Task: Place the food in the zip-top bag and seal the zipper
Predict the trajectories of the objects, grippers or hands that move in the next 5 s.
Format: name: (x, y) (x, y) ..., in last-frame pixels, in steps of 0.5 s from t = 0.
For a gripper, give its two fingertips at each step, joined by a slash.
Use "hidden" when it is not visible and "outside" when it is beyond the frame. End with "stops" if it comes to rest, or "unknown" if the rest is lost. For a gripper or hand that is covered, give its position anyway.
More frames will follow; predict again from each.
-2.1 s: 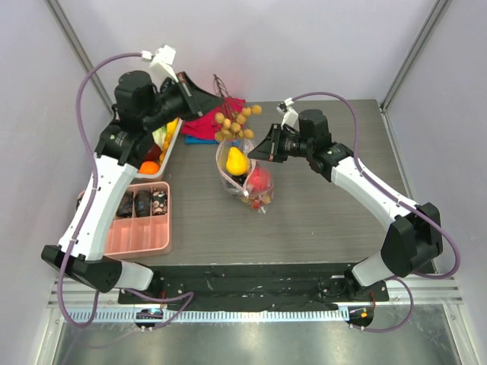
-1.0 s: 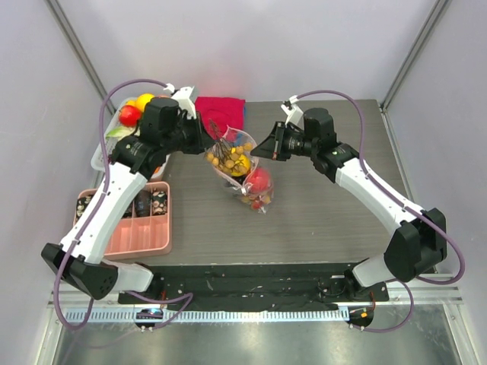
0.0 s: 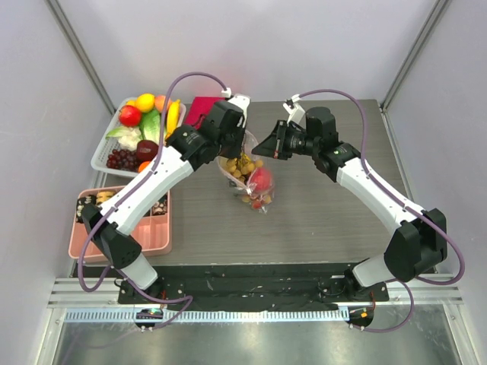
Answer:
bunch of tan longans: (241, 164) (238, 175) (236, 170) (235, 168) (235, 168) (237, 169) (237, 169) (237, 169) (237, 169) (237, 170) (237, 173)
dark red apple: (148, 151) (148, 151) (148, 151) (148, 151) (148, 151) (148, 151) (148, 151) (136, 139) (185, 123) (230, 141) (235, 156)
robot's left gripper: (237, 148)/(237, 148) (229, 161)/(234, 163) (219, 134)/(243, 141) (135, 133)/(162, 129) (129, 155)/(153, 146) (128, 154)/(148, 140) (135, 156)/(151, 141) (126, 143)/(139, 130) (180, 106)/(201, 104) (227, 133)/(248, 140) (228, 141)/(249, 148)

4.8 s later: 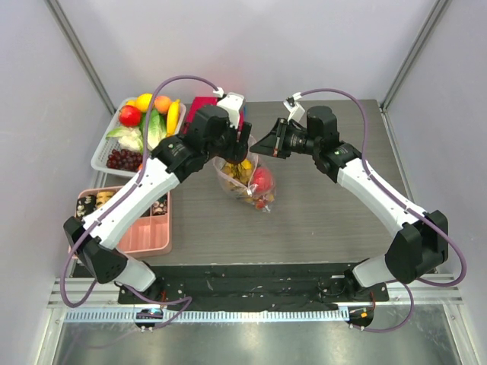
bunch of tan longans: (237, 171) (237, 174) (241, 174) (241, 174) (241, 174) (241, 174) (241, 174) (241, 174) (241, 175) (242, 179) (242, 181)
dark red apple: (234, 151) (236, 160) (241, 171) (241, 171) (241, 171) stops
bright red apple: (129, 116) (129, 116) hidden (129, 116) (129, 116) (129, 116) (129, 109) (133, 91) (219, 130) (243, 151) (241, 151)
robot's left gripper: (225, 139)/(246, 146) (225, 143)/(253, 150) (169, 111)/(198, 110) (122, 107)/(148, 104) (121, 103)/(145, 112) (122, 109)/(144, 120) (122, 111)/(139, 120) (115, 91)/(138, 98) (223, 123)/(240, 135) (235, 143)/(253, 152) (214, 130)/(235, 150)

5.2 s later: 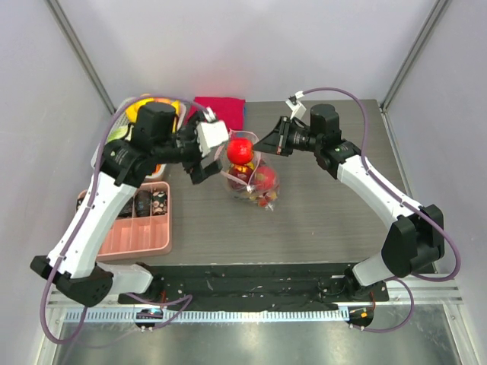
clear zip-top bag: (248, 170) (248, 170) (245, 169) (240, 197) stops
bunch of tan longans: (242, 182) (242, 186) (239, 194) (228, 209) (232, 209) (231, 210) (237, 207) (239, 205) (239, 205) (239, 206) (242, 208)
dark red apple: (240, 176) (243, 177) (243, 181) (239, 205) (243, 197) (244, 201) (248, 192) stops
bright red apple: (240, 151) (239, 150) (237, 146) hidden (228, 178) (230, 183) (228, 179) (228, 178) (228, 178) (227, 178) (223, 180)
yellow pear: (243, 169) (244, 170) hidden (224, 203) (223, 195) (222, 199) stops
pinkish-red pomegranate: (264, 178) (263, 180) (258, 184) (254, 201) (252, 198) (252, 200) hidden hidden hidden hidden hidden
robot's left gripper: (210, 139)/(221, 170) (224, 162)/(220, 183) (235, 166)/(235, 166) (235, 191)/(235, 192) (233, 174)/(233, 175) (235, 184)/(235, 184) (236, 176)/(236, 176) (236, 175)/(236, 175) (236, 175)/(237, 176) (237, 176)/(237, 176) (244, 161)/(249, 175)
robot's right gripper: (254, 148)/(254, 148) (252, 151)/(252, 151) (249, 139)/(249, 139) (239, 188)/(239, 188) (232, 170)/(232, 170) (240, 171)/(248, 158) (276, 187)/(285, 169) (267, 190)/(275, 176) (264, 183)/(267, 176) (265, 178)/(265, 178) (264, 180)/(264, 180)

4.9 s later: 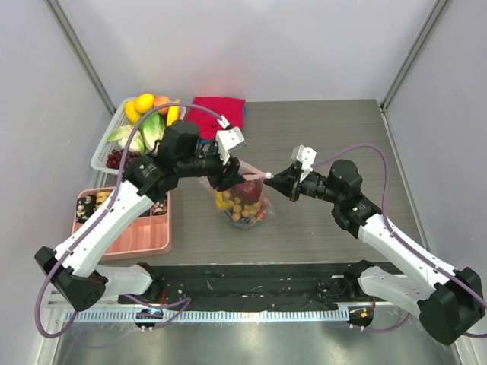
clear zip-top bag: (240, 192) (241, 196) (242, 197) (243, 197) (246, 194) (244, 192) (245, 194) (246, 195) (247, 195) (256, 160) (262, 148)
bunch of tan longans: (241, 208) (244, 210) (245, 210) (247, 210) (248, 207) (247, 205) (250, 206) (251, 207) (253, 208) (261, 171) (269, 155)
dark red apple: (249, 189) (250, 192) (250, 191) (251, 189) (254, 185) (254, 184) (255, 186) (256, 187) (257, 189) (268, 152) (276, 146)
bright red apple: (224, 179) (221, 182) (221, 184) (223, 184) (228, 179) (228, 178) (228, 179) (229, 181) (231, 182) (242, 155) (248, 156)
yellow pear: (223, 200) (226, 202) (227, 204) (230, 204) (232, 201) (231, 200) (234, 202) (234, 204) (237, 205) (243, 171) (248, 148)
robot's left gripper: (240, 166)/(246, 179) (266, 166)/(267, 181) (270, 177)/(270, 180) (255, 171)/(255, 174) (228, 165)/(228, 168) (203, 161)/(203, 163) (194, 158)/(198, 169) (221, 154)/(224, 174) (236, 176)/(236, 177) (253, 127)/(254, 127) (263, 153)/(263, 153)
robot's right gripper: (264, 180)/(264, 180) (264, 179)/(264, 179) (264, 179)/(264, 179) (266, 178)/(266, 178) (270, 173)/(270, 173) (273, 174)/(273, 174) (273, 174)/(273, 174) (272, 175)/(272, 175) (272, 177)/(273, 176) (284, 180)/(306, 162) (294, 176)/(319, 161)

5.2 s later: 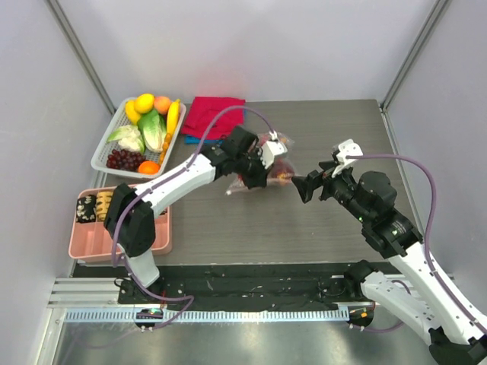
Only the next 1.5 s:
clear zip-top bag: (263, 163) (263, 194) stops
bunch of tan longans: (272, 167) (257, 180) stops
dark red apple: (276, 167) (278, 207) stops
bright red apple: (247, 177) (247, 211) stops
robot's left gripper: (266, 185)/(266, 185) (258, 215)/(269, 228) (204, 149)/(225, 160) (169, 181)/(194, 188)
robot's right gripper: (293, 177)/(319, 163) (298, 176)/(324, 167) (301, 168)/(328, 165) (312, 171)/(338, 171)

